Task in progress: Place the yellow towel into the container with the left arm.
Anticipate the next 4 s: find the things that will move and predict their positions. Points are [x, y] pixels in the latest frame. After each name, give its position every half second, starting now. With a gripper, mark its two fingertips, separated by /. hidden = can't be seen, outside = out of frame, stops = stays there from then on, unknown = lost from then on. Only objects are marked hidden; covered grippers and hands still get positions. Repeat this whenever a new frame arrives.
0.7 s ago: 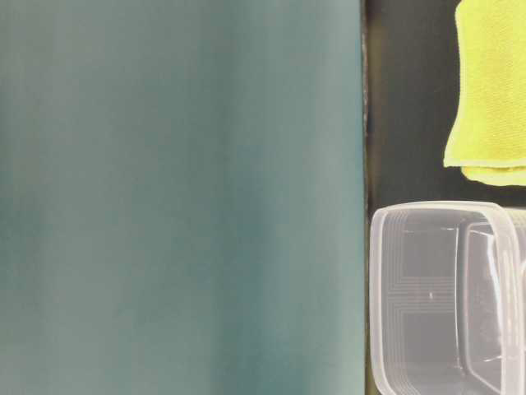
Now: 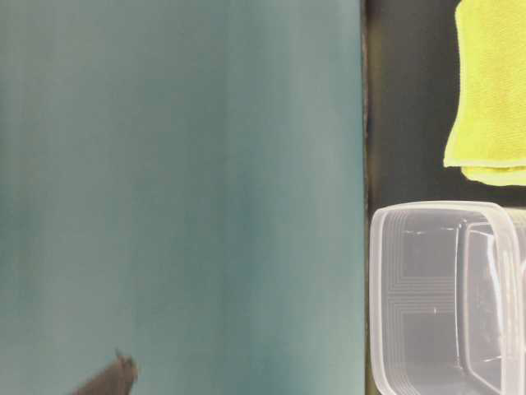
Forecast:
yellow towel: [498, 89] [498, 89] [498, 89] [498, 89] [498, 89] [507, 89] [371, 109] [307, 223] [358, 303]
black robot gripper: [120, 354]/[134, 364] [178, 229]/[186, 240] [224, 129]/[228, 142] outside outside outside [241, 127]/[241, 136] [279, 225]/[279, 234] [333, 304]/[333, 315]

